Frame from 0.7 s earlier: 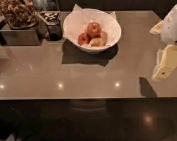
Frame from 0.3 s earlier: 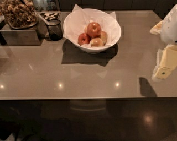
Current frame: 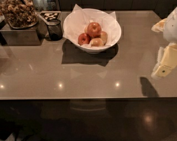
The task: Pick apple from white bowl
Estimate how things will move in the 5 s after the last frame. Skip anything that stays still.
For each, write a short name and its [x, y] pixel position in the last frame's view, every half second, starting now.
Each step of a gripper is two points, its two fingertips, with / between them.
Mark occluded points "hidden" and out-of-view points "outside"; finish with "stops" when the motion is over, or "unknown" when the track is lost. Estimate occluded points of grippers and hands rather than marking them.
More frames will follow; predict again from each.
robot gripper: [154, 77]/[153, 29] [149, 57]/[155, 16] [142, 43]/[151, 13] [135, 33]/[144, 15] [127, 31]/[136, 18] [115, 33]/[124, 20] [109, 33]/[116, 23] [109, 32]/[114, 24] [108, 33]/[114, 24] [105, 34]/[112, 23] [101, 34]/[107, 22]

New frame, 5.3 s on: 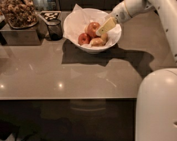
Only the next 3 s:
red apple: [94, 29] [94, 29] [94, 29] [94, 28] [94, 27] [100, 23] [110, 19]
robot gripper: [98, 33]/[103, 22] [95, 35]/[100, 24] [94, 35]/[98, 24] [93, 34]/[98, 24] [93, 33]/[98, 24] [99, 29]/[104, 20] [108, 26]/[112, 17]

